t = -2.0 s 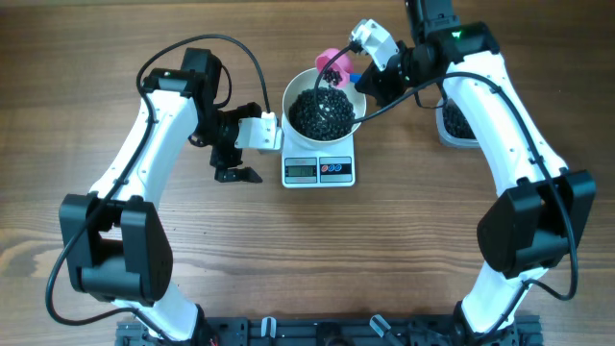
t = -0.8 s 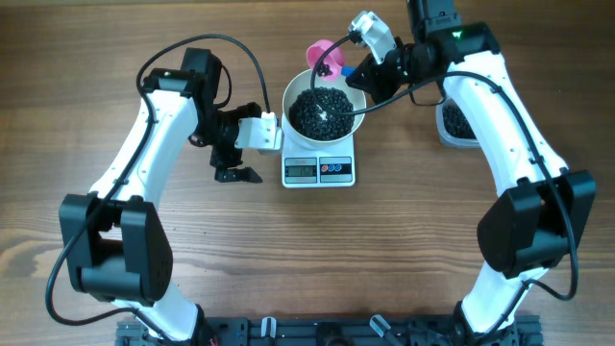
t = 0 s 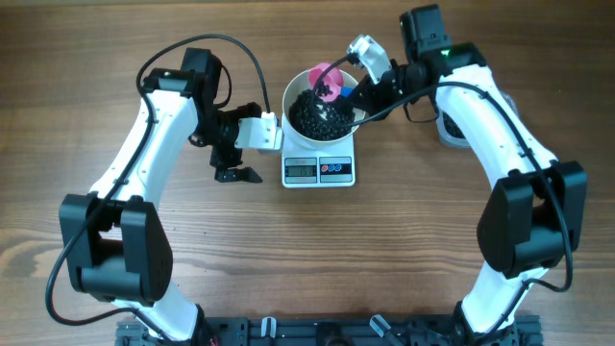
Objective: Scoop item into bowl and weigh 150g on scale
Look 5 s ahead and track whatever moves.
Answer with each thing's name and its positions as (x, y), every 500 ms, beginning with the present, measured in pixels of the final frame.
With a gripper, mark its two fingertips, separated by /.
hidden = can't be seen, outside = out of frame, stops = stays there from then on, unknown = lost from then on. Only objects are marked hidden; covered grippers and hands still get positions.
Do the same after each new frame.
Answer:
pink scoop with blue handle: (335, 86) (333, 99) (324, 104) (323, 99) (337, 91) (346, 101) (347, 100) (346, 93) (343, 90) (339, 88) (339, 83)
robot's right gripper: (347, 101)/(348, 100) (347, 110)/(347, 110) (322, 129)/(322, 128) (339, 114)/(339, 114) (348, 101)/(348, 101) (356, 117)/(357, 117) (356, 112)/(357, 112) (356, 109)/(356, 109) (355, 104)/(355, 104) (351, 104)/(352, 104) (352, 90)/(353, 90)

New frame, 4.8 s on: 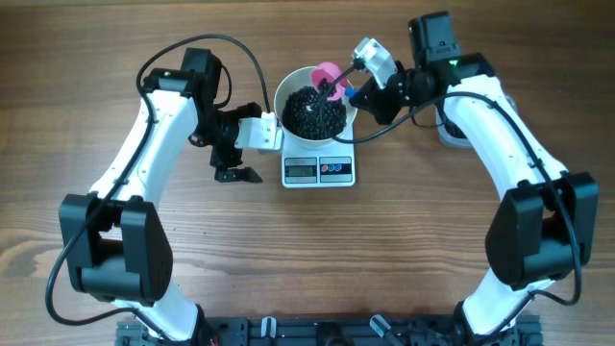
pink scoop with blue handle: (339, 86) (338, 78) (337, 74) (355, 60) (449, 67) (489, 108) (497, 116) (500, 115) (500, 123) (498, 133) (498, 133)
robot's right gripper: (352, 100)/(352, 99) (352, 89)/(352, 89) (350, 90)/(350, 89) (363, 79)/(363, 79) (465, 78)/(465, 78) (489, 126)/(489, 126) (475, 125)/(487, 130) (479, 107)/(499, 113) (509, 112)/(546, 120) (487, 65)/(532, 71) (483, 63)/(526, 70)

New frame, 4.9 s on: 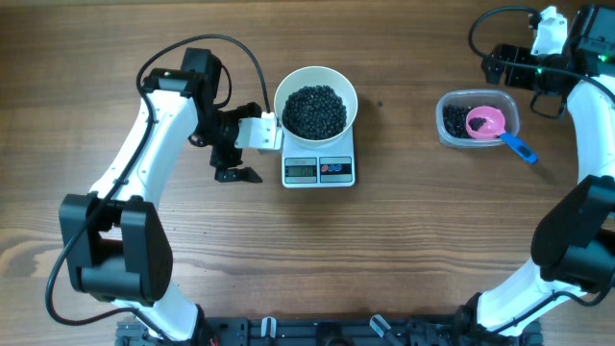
robot's right gripper: (483, 63)/(526, 70) (483, 63)/(526, 70) (483, 63)/(526, 70) (492, 34)/(535, 42) outside outside (544, 34)/outside (510, 127)/(601, 106) (485, 191)/(570, 170) (483, 201)/(569, 181) (486, 167)/(549, 167)

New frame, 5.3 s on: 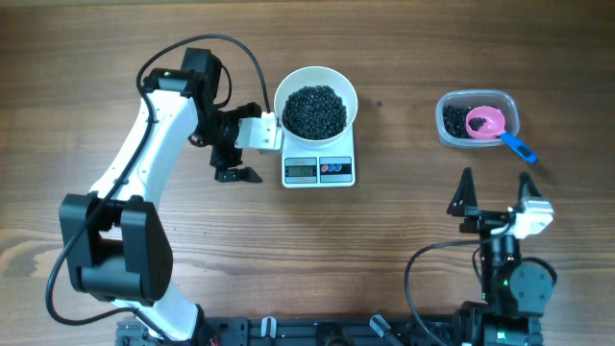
robot's left gripper: (265, 134)/(259, 179) (265, 134)/(259, 179) (265, 134)/(259, 179) (265, 134)/(259, 179) (265, 134)/(259, 179) (265, 134)/(259, 179) (265, 133)/(259, 178) (277, 108)/(285, 150) (270, 82)/(295, 106) (238, 93)/(272, 94) (280, 176)/(321, 191)

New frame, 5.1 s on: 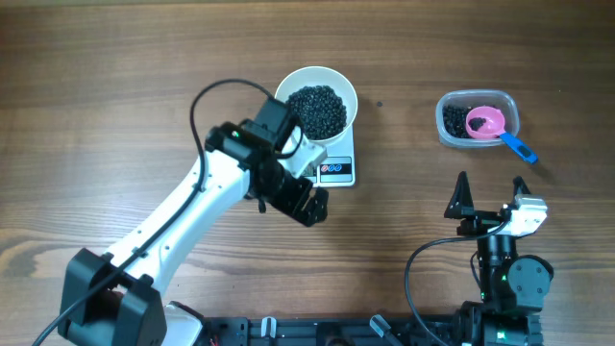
robot's left gripper: (286, 193)/(324, 213) (277, 219)/(310, 242) (268, 184)/(306, 206) (271, 181)/(309, 202) (272, 182)/(309, 203) (271, 186)/(308, 206) (267, 192)/(304, 212) (162, 165)/(223, 177) (157, 213)/(214, 213) (143, 253)/(200, 253) (130, 240)/(201, 252)

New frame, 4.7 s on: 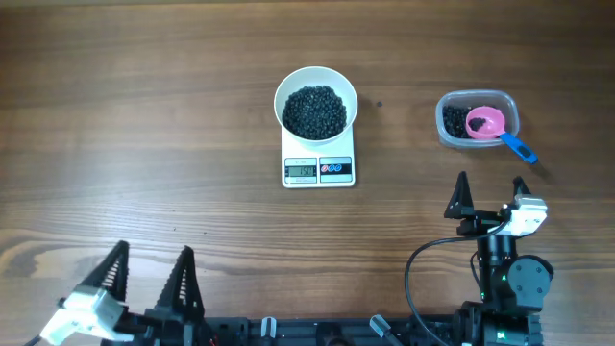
robot's left gripper: (134, 245)/(197, 250) (121, 238)/(196, 253) (115, 238)/(193, 255) (114, 219)/(193, 237) (142, 172)/(209, 187) (155, 171)/(217, 185) (183, 183)/(231, 189) stops

